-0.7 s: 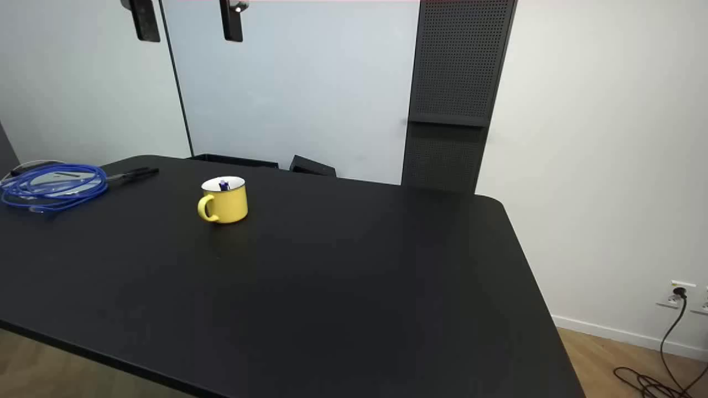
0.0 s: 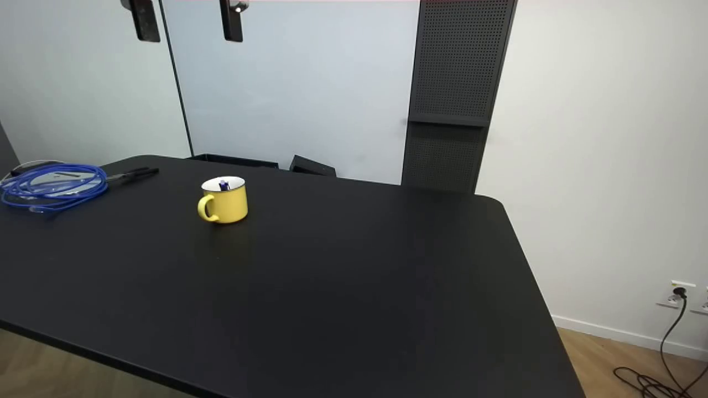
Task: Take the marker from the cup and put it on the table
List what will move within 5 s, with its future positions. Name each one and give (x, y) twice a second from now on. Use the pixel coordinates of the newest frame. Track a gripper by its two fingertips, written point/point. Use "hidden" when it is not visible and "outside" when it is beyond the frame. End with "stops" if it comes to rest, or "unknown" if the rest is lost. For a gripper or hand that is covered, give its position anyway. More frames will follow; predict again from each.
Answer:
white marker with blue cap: (227, 196) (227, 196) (227, 196) (227, 196) (227, 196) (227, 196) (227, 196) (227, 196) (227, 196) (225, 194) (219, 177)
gripper: (232, 41)/(155, 41) (233, 41)/(156, 41) (260, 58)/(191, 62) (274, 102)/(221, 108) (255, 132)/(208, 136) (238, 145)/(193, 150) (241, 148)/(196, 152) (246, 170)/(203, 175) (239, 185)/(210, 188) (230, 186)/(220, 188) (221, 172)/(210, 173)

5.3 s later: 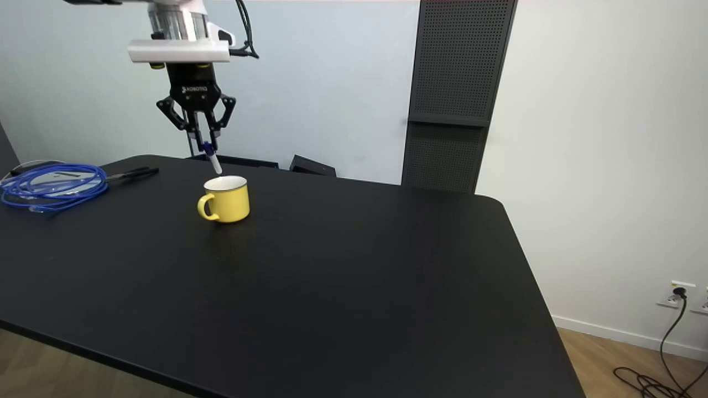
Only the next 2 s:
white marker with blue cap: (212, 157) (192, 144) (193, 173) (197, 205) (200, 238)
gripper: (215, 148)/(203, 149) (194, 132)/(181, 133) (186, 163)/(173, 164) (197, 191)/(184, 191) (218, 195)/(183, 195)

